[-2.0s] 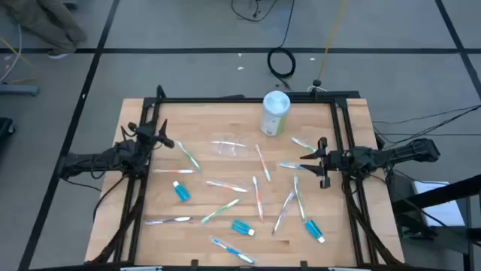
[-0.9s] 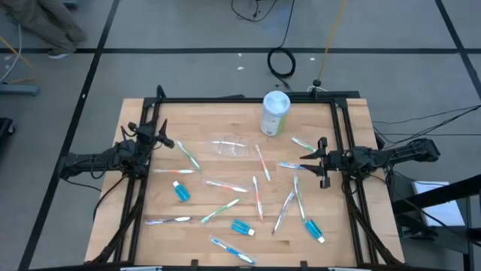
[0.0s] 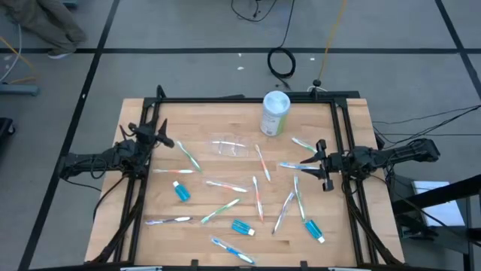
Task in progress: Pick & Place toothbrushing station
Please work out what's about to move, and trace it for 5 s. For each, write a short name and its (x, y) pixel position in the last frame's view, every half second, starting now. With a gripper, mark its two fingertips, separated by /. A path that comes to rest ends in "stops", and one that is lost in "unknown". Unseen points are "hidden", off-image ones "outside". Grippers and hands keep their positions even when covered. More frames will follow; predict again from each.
green and white toothbrush: (189, 157) (189, 157) (189, 157) (189, 157) (189, 157) (189, 156) (189, 156) (190, 152) (191, 143) (192, 134) (206, 135)
robot's left gripper: (160, 116)/(167, 119) (162, 118)/(169, 120) (173, 122)/(178, 126) (183, 122)/(188, 126) (183, 146)/(190, 147) (178, 150)/(185, 150) (180, 150)/(187, 150) (182, 147)/(184, 147) (185, 139)/(185, 139) (197, 123)/(198, 123) (217, 123)/(218, 124)
robot's right gripper: (300, 172)/(299, 166) (302, 166)/(302, 160) (311, 138)/(314, 132) (293, 130)/(296, 126) (287, 127)/(290, 123) stops

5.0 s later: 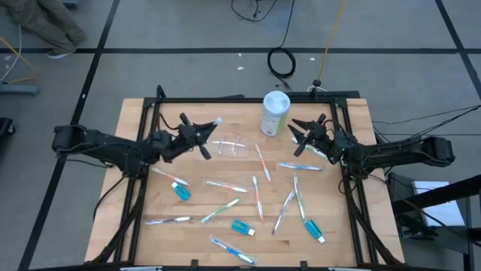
robot's left gripper: (217, 123)/(218, 124) (225, 120)/(225, 120) (220, 118)/(222, 119) (210, 123)/(212, 124) (204, 123)/(211, 126) (198, 121)/(208, 125) (196, 120)/(207, 124) (195, 116)/(206, 121) (215, 114)/(225, 121) (240, 136)/(243, 147) (206, 137)/(207, 150)

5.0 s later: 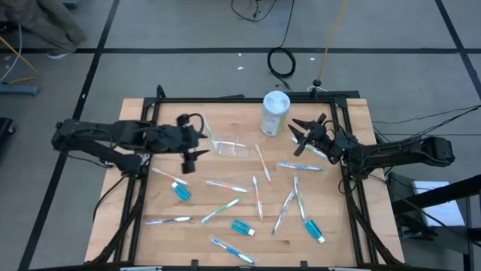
small blue toothpaste tube: (181, 191) (181, 191) (181, 191) (182, 191) (183, 190) (184, 189) (185, 188) (194, 182) (211, 166) (224, 148) (227, 137)
robot's left gripper: (206, 137)/(207, 150) (180, 177)/(178, 188) (177, 184)/(175, 195) (176, 183)/(174, 193) (176, 184)/(174, 191) (176, 183)/(175, 189) (180, 186)/(180, 192) (185, 183)/(185, 188) (206, 158)/(205, 163) (222, 137)/(221, 140) (225, 130)/(222, 130)
robot's right gripper: (288, 124)/(292, 120) (286, 129)/(289, 124) (275, 148)/(276, 143) (266, 159)/(267, 154) stops

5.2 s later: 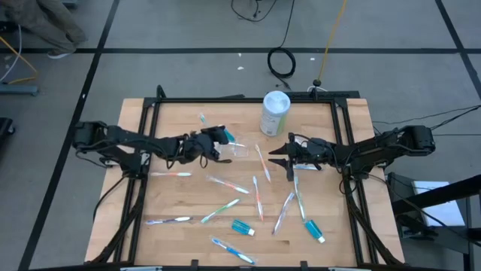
small blue toothpaste tube: (227, 133) (226, 135) (227, 141) (230, 143) (231, 144) (232, 146) stops
robot's left gripper: (224, 126)/(220, 126) (226, 130)/(222, 130) (227, 133)/(223, 132) (229, 134)/(225, 134) (230, 136)/(226, 136) (234, 135)/(227, 136) (238, 130)/(235, 136) (236, 139)/(236, 150) (238, 144)/(239, 155) (236, 138)/(238, 148) (231, 129)/(234, 139)
robot's right gripper: (268, 159)/(268, 154) (268, 159)/(268, 154) (268, 159)/(268, 154) (268, 159)/(268, 154) (268, 159)/(268, 154) (268, 159)/(268, 154) (268, 159)/(268, 154) (268, 150)/(269, 144) stops

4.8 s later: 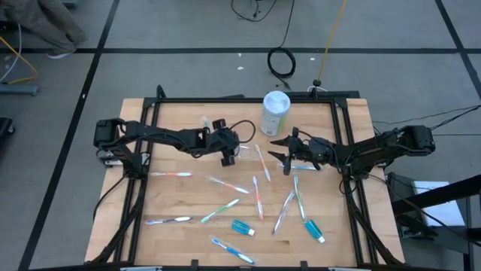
small blue toothpaste tube: (232, 148) (232, 148) (232, 148) (232, 148) (233, 148) (233, 145) (233, 142) (232, 139) (231, 139) hidden hidden
robot's left gripper: (234, 135)/(236, 145) (228, 125)/(231, 135) (225, 127)/(228, 137) (235, 143)/(237, 153) (234, 137)/(238, 146) (232, 134)/(237, 143) (229, 127)/(234, 135) (229, 124)/(235, 132) (234, 122)/(239, 131) (233, 123)/(239, 131) (231, 127)/(236, 135)

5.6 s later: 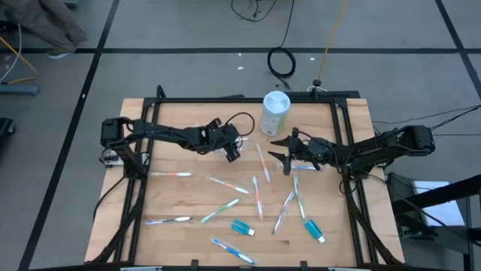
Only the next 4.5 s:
green and white toothbrush: hidden hidden hidden hidden hidden hidden (310, 148) (310, 148) (308, 148) (297, 148)
robot's left gripper: (232, 133)/(237, 142) (230, 129)/(236, 137) (216, 122)/(221, 131) (201, 130)/(205, 140) (199, 135)/(203, 145) stops
robot's right gripper: (268, 151)/(270, 143) (268, 151)/(270, 143) (268, 151)/(270, 143) (268, 151)/(270, 143) (278, 147)/(282, 140) (295, 149)/(300, 143) (300, 148)/(305, 141) (299, 147)/(304, 141) (299, 148)/(301, 145) (293, 144)/(293, 144)

